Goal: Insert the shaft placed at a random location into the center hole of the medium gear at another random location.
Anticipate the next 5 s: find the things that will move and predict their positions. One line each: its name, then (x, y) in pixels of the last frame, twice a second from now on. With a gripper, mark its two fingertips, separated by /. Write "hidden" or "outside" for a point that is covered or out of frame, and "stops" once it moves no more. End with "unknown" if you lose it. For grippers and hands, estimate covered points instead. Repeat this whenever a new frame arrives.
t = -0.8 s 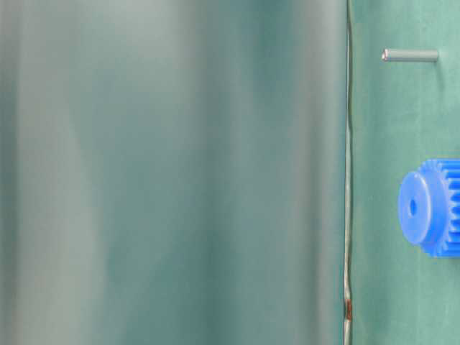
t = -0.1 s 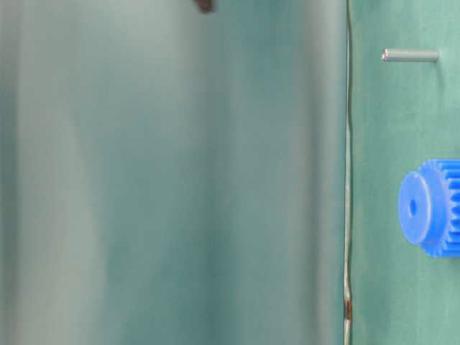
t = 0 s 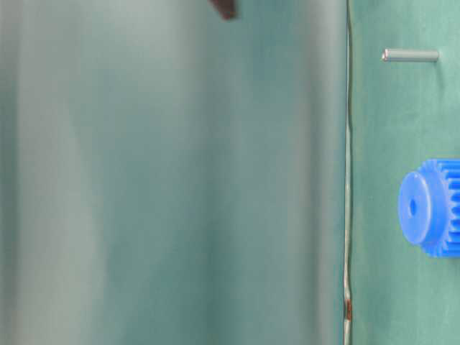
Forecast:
silver metal shaft: (410, 55) (410, 55) (410, 55) (410, 55) (397, 55) (367, 58) (341, 63) (342, 117) (349, 184) (367, 208) (390, 206)
black robot gripper: (230, 17)/(221, 9) (328, 47)/(312, 40) (390, 66)/(372, 59) (394, 65)/(383, 61) (382, 64)/(377, 62) (351, 67)/(347, 65) (326, 73)/(322, 70) (323, 126)/(319, 123) (327, 194)/(324, 191) (344, 218)/(341, 215) (367, 217)/(363, 214)

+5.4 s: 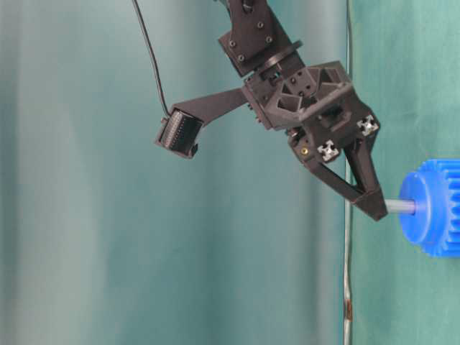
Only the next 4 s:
silver metal shaft: (404, 206) (423, 207) (432, 207) stops
black robot gripper: (381, 217)/(377, 214) (400, 218)/(397, 216) (407, 218)/(404, 216) (408, 218)/(404, 216) (391, 222)/(381, 213) (373, 225)/(358, 209) (351, 178)/(337, 167) (329, 128)/(317, 123) (314, 95)/(303, 94)

